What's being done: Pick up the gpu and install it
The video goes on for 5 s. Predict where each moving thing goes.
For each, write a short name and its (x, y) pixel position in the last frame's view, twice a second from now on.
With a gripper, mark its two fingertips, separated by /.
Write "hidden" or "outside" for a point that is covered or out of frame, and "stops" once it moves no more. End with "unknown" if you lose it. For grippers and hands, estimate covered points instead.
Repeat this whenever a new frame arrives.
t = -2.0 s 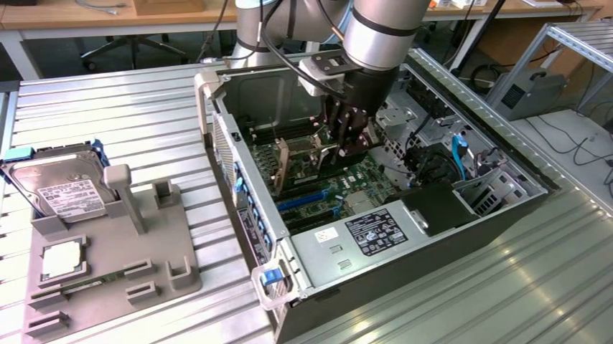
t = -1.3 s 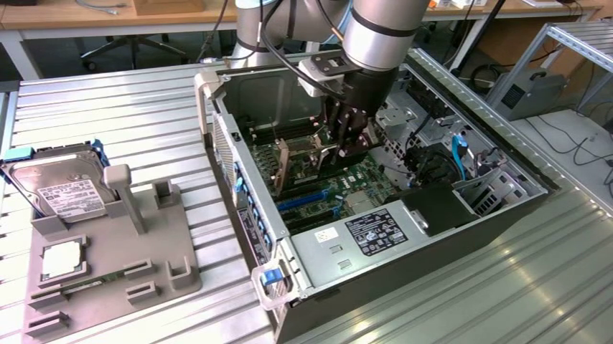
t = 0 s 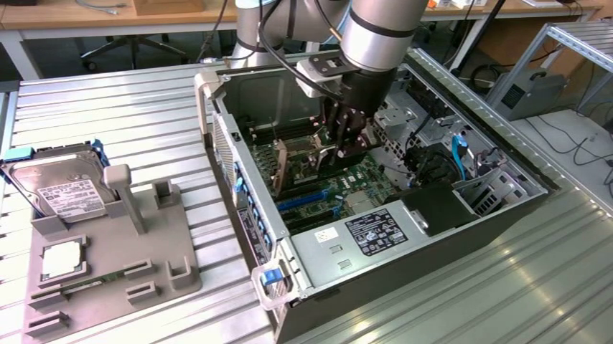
graphics card with metal bracket: (315, 171) (315, 173) (315, 175) (314, 176) (314, 177) (313, 178) (313, 180) stops
robot gripper: (325, 172)/(322, 166) (325, 174)/(322, 168) (325, 176)/(322, 170) (324, 178)/(321, 172) (324, 179)/(321, 173) (323, 181)/(320, 175) stops

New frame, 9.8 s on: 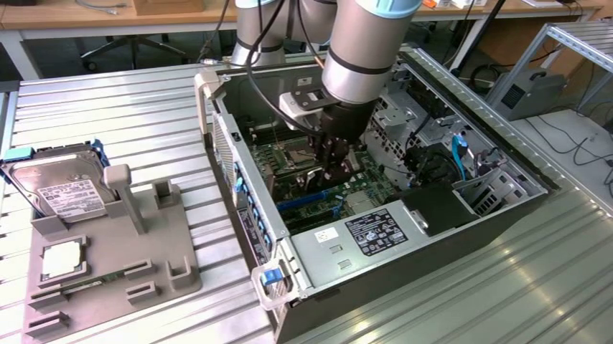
robot gripper: (314, 191)/(311, 185) (312, 192)/(310, 186) (311, 193)/(308, 187) (309, 194)/(306, 188) (308, 194)/(305, 189) (307, 195)/(304, 189) stops

